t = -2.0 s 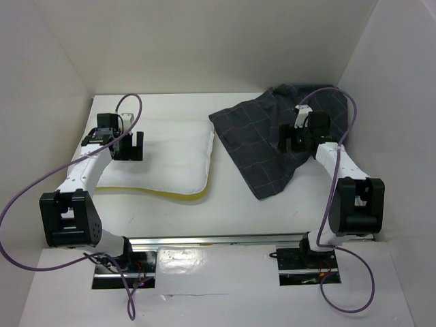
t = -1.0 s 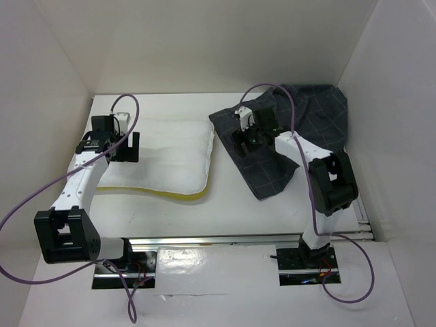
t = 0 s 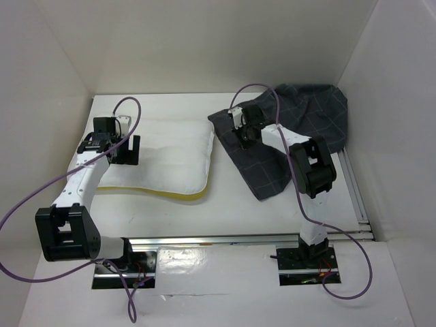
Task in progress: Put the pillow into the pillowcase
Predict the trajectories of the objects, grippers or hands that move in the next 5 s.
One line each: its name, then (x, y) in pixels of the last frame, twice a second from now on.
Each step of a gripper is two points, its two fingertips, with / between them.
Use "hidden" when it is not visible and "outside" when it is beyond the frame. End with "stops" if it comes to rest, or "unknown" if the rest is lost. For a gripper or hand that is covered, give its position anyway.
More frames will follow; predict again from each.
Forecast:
robot's right gripper: (241, 146)/(241, 146) (241, 146)/(241, 146) (263, 135)/(263, 135) (257, 141)/(265, 138) (240, 151)/(247, 144) (243, 162)/(248, 155) (241, 158)/(241, 157) (243, 156)/(243, 156) (244, 152)/(253, 144) (247, 154)/(249, 153) (254, 150)/(254, 150)

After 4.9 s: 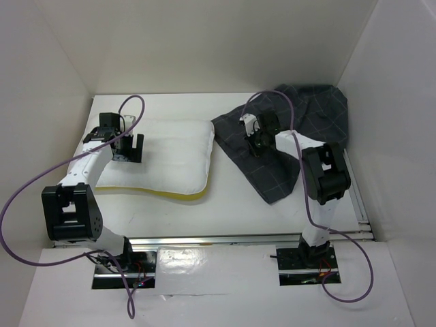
robot's right gripper: (251, 152)/(251, 152) (268, 139)/(268, 139) (270, 146)/(273, 146) (265, 137)/(268, 135) (256, 148)/(259, 146) (259, 146)/(262, 143) (264, 155)/(267, 152) (264, 140)/(264, 140) (258, 135)/(261, 133) (257, 147)/(267, 140) (260, 150)/(267, 144)

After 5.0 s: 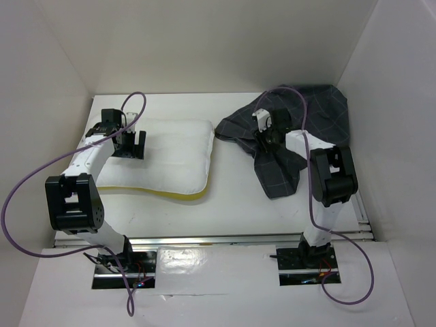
white pillow with yellow edge: (146, 157) (146, 157) (146, 157) (146, 157) (146, 157) (150, 156) (157, 154) (158, 158) (169, 166) (183, 172) (191, 159)
robot's left gripper: (121, 155)/(143, 157) (121, 156)/(143, 157) (125, 153)/(146, 156) (138, 137)/(156, 148) (155, 138)/(166, 156) (167, 142)/(174, 159) (180, 152)/(181, 153) (176, 152)/(176, 152) (180, 155)/(180, 155) (195, 163)/(195, 163) (207, 149)/(207, 149)
robot's right gripper: (260, 150)/(267, 145) (261, 146)/(261, 146) (255, 130)/(255, 130) (262, 133)/(262, 133) (260, 129)/(260, 129) (260, 127)/(260, 127) (260, 127)/(260, 127) (259, 123)/(259, 123) (259, 118)/(259, 118) (258, 121)/(258, 121) (252, 135)/(252, 135)

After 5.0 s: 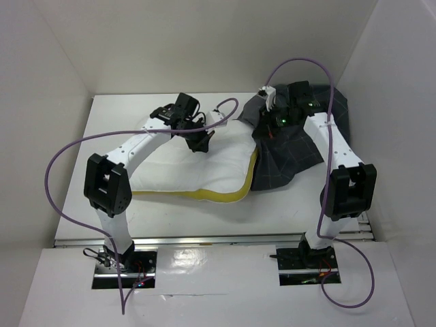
white pillow with yellow edge: (191, 159) (181, 133) (182, 138) (181, 136) (178, 129) (178, 129) (178, 133) stops
dark checked pillowcase: (292, 133) (288, 136) (287, 136) (285, 136) stops
robot's left gripper: (207, 149)/(207, 149) (194, 129)/(194, 129) (201, 129)/(201, 129) (201, 131)/(201, 131) (201, 123)/(201, 123) (204, 123)/(204, 123) (189, 129)/(207, 133) (177, 131)/(192, 145) (175, 130)/(189, 145) (177, 129)/(191, 144) (173, 133)/(187, 148)
robot's right gripper: (252, 135)/(252, 135) (255, 147)/(255, 147) (235, 151)/(235, 151) (231, 146)/(231, 146) (228, 153)/(228, 153) (215, 142)/(215, 142) (221, 143)/(221, 143) (230, 139)/(236, 136) (243, 156)/(249, 150) (240, 170)/(248, 164) (228, 167)/(236, 162)

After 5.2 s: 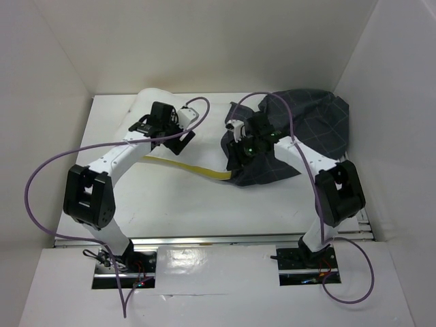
white pillow with yellow edge: (178, 134) (178, 134) (178, 132) (179, 127) (183, 122) (189, 121) (191, 128) (191, 136) (191, 140) (191, 140) (189, 145)
dark checked pillowcase: (283, 137) (282, 137) (282, 136) (283, 133) (284, 130) (283, 127) (283, 126) (283, 127) (284, 132) (284, 133) (283, 137)
robot's left gripper: (169, 133)/(184, 147) (172, 147)/(179, 168) (182, 141)/(185, 163) (190, 146)/(190, 146) (193, 129)/(193, 129) (202, 127)/(202, 127) (210, 140)/(210, 140) (216, 138)/(216, 138) (210, 140)/(218, 147) (198, 133)/(208, 146) (192, 128)/(203, 141)
robot's right gripper: (227, 169)/(232, 165) (228, 160)/(228, 160) (226, 159)/(226, 159) (223, 154)/(223, 154) (218, 142)/(218, 142) (213, 133)/(213, 133) (212, 132)/(212, 132) (212, 132)/(212, 132) (221, 131)/(230, 128) (229, 113)/(238, 111) (229, 113)/(235, 111)

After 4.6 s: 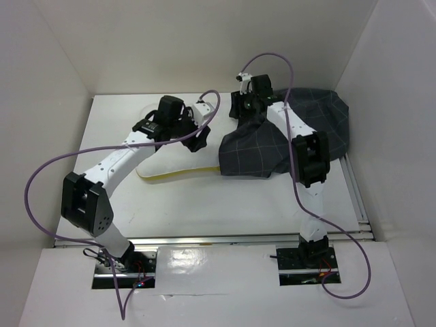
white pillow with yellow edge: (191, 140) (188, 147) (187, 153) (187, 158) stops
dark checked pillowcase: (284, 133) (283, 138) (283, 142) stops
robot's left gripper: (196, 132)/(206, 145) (189, 125)/(202, 138) (179, 96)/(194, 106) (188, 127)/(198, 138) (193, 136)/(193, 136) (190, 133)/(190, 133) (193, 131)/(193, 131) (193, 130)/(193, 130) (193, 131)/(193, 131) (193, 131)/(193, 131) (197, 130)/(197, 130)
robot's right gripper: (229, 115)/(238, 113) (226, 119)/(232, 116) (218, 137)/(223, 134) (218, 137)/(223, 133) (218, 133)/(226, 129) (233, 102)/(245, 99) (229, 109)/(241, 106) (230, 110)/(232, 109) (225, 112)/(225, 112) (216, 114)/(216, 114) (208, 116)/(221, 111)

